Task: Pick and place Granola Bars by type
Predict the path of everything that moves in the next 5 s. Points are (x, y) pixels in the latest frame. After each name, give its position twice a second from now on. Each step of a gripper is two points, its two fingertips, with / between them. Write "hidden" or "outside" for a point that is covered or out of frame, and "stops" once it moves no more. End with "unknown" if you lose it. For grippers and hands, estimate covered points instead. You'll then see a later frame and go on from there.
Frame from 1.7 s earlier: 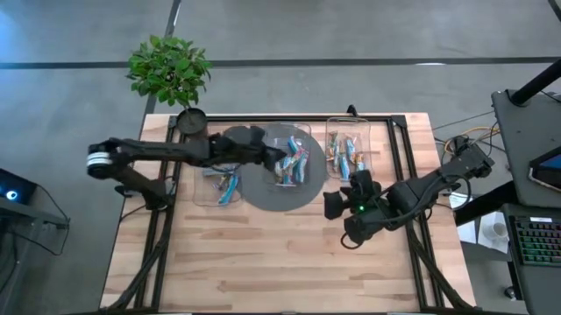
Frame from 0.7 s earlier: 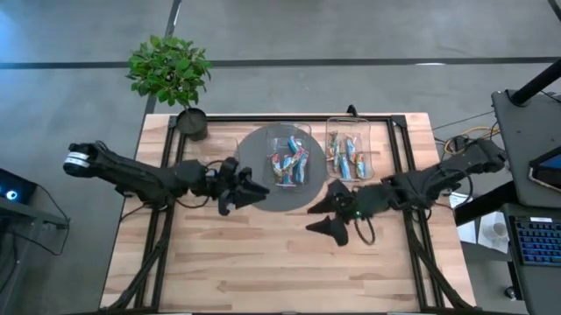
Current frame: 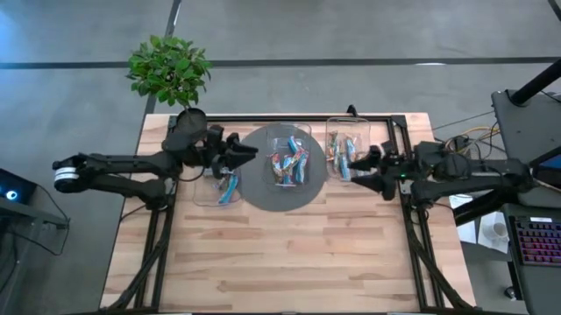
robot's left gripper: (257, 149)/(255, 153) (235, 142)/(234, 146) (229, 153)/(227, 156) (230, 161)/(228, 164) (223, 174)/(223, 177) (222, 185)/(220, 188) stops
robot's right gripper: (348, 178)/(345, 167) (384, 174)/(379, 160) (381, 174)/(377, 161) (378, 174)/(375, 161) (377, 176)/(374, 163) (357, 192)/(357, 180) (356, 188)/(354, 175) (356, 186)/(354, 174) (356, 186)/(354, 174) (354, 189)/(354, 173) (355, 193)/(353, 177)

